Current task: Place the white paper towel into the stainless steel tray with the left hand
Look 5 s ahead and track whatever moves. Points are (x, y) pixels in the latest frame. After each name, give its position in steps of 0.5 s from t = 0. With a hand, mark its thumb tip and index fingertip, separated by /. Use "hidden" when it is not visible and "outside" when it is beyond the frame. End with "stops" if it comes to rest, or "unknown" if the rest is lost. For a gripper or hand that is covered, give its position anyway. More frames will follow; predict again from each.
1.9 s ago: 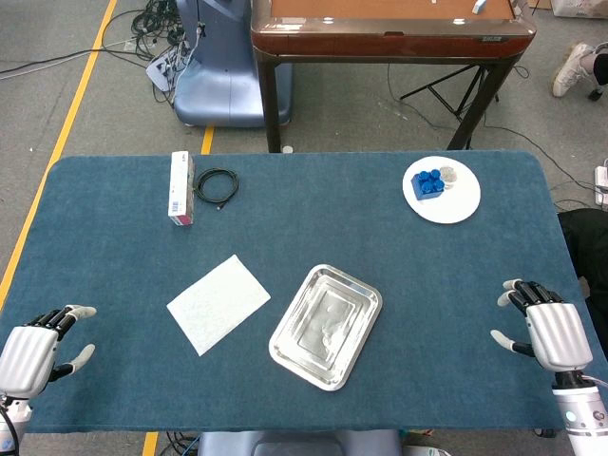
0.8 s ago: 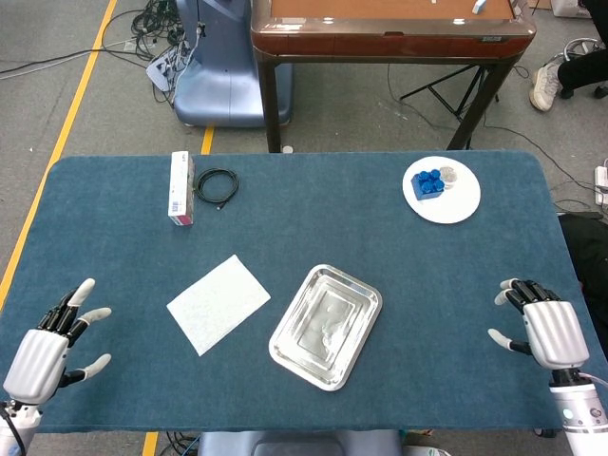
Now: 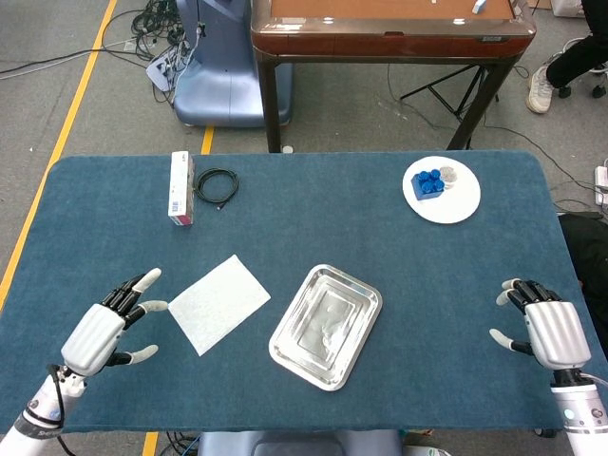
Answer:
left robot hand: (156, 348)/(166, 305) (162, 341)/(177, 305) (167, 339)/(180, 305) (175, 340)/(188, 309) (177, 341)/(188, 312) (181, 341)/(192, 315) (184, 344)/(196, 320) (185, 347)/(199, 325) (187, 349)/(200, 327) stops

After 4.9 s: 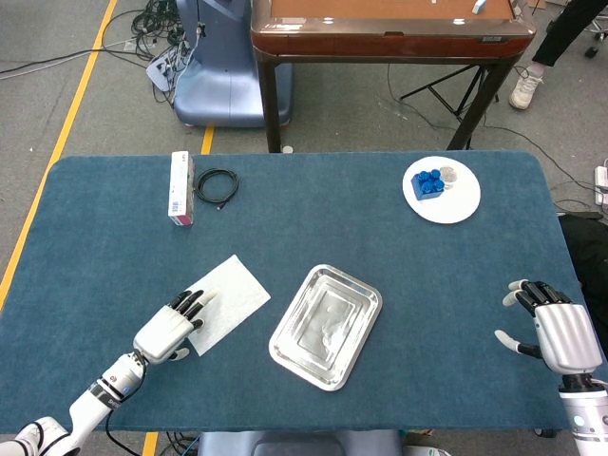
white paper towel: (218, 304) (218, 304) (218, 304) (219, 302) (220, 302) (224, 301) (231, 304) (249, 318) (272, 337) (282, 342) (290, 341)
left robot hand: (188, 351)/(200, 330) (191, 347)/(200, 331) (192, 347)/(200, 332) (197, 343)/(201, 334) (199, 342)/(201, 336) (203, 341)/(205, 336) (210, 341)/(212, 335) (224, 353)/(226, 348) (242, 371)/(245, 366) (255, 378)/(257, 372) (268, 381)/(271, 375)
right robot hand: (497, 333)/(504, 303) (498, 332)/(505, 303) (498, 332)/(505, 303) (498, 332)/(506, 302) (498, 331)/(506, 302) (498, 331)/(506, 302) (499, 331)/(506, 302) (503, 330)/(512, 301) (509, 330)/(520, 301) (513, 332)/(525, 302) (517, 333)/(529, 303)

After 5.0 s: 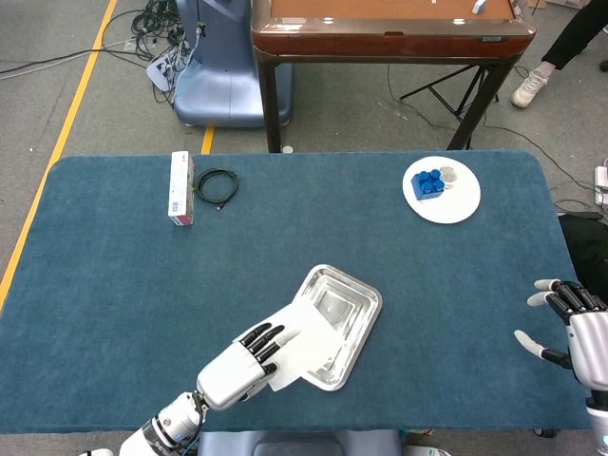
white paper towel: (290, 341) (296, 342) (304, 339) (309, 335) (314, 334) (321, 331) (323, 325) stops
left robot hand: (268, 381)/(271, 375) (275, 378)/(279, 372) (280, 374)/(284, 368) (285, 369)/(288, 363) (290, 368)/(294, 362) (295, 376)/(308, 360) (289, 383)/(318, 349) (281, 375)/(312, 344) (283, 366)/(311, 344) (288, 366)/(316, 346) (288, 365)/(314, 347)
right robot hand: (517, 333)/(529, 303) (523, 330)/(537, 300) (529, 327)/(545, 298) (536, 326)/(553, 296) (542, 326)/(561, 296) (547, 326)/(567, 296) (549, 326)/(570, 295) (547, 326)/(567, 296) (548, 325)/(568, 295) (554, 322)/(577, 293) (558, 321)/(581, 293)

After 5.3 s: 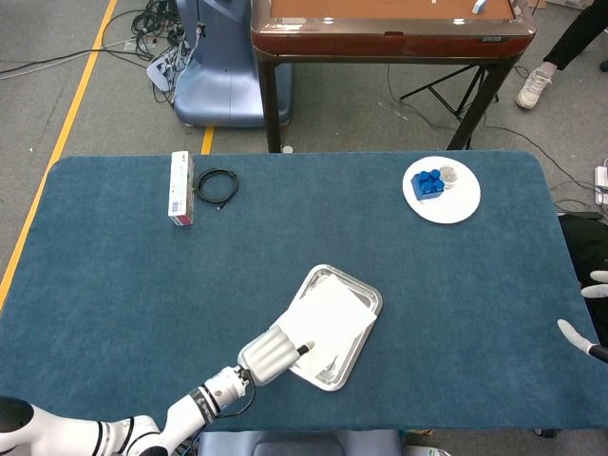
left robot hand: (288, 363)/(313, 345) (281, 360)/(304, 341) (278, 360)/(299, 344) (282, 366)/(302, 351) (287, 369)/(307, 355) (291, 367)/(310, 352) (293, 366)/(313, 351) (296, 370)/(318, 355) (292, 365)/(314, 350) (285, 357)/(307, 341) (287, 362)/(307, 347)

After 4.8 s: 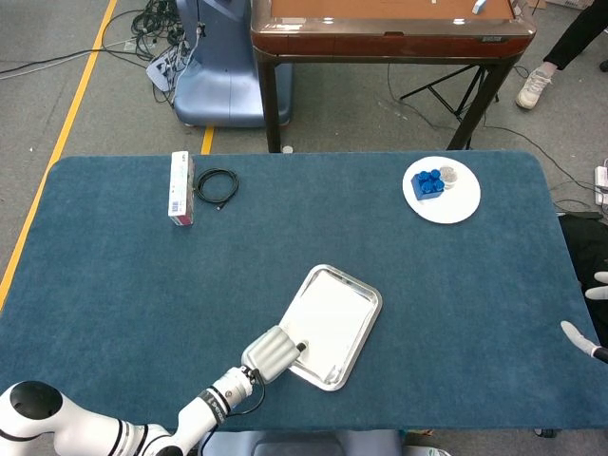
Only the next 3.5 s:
left robot hand: (286, 360)/(306, 345) (288, 366)/(308, 351) (291, 371)/(311, 356) (293, 370)/(313, 355) (294, 370)/(315, 355) (282, 360)/(304, 342) (229, 333)/(253, 306) (150, 319)/(170, 290)
right robot hand: (562, 323)/(586, 294) (563, 323)/(587, 294) (564, 323)/(588, 294) (564, 323)/(588, 294) (564, 324)/(589, 294) (561, 323)/(584, 294) (543, 324)/(563, 294) (522, 327)/(536, 298)

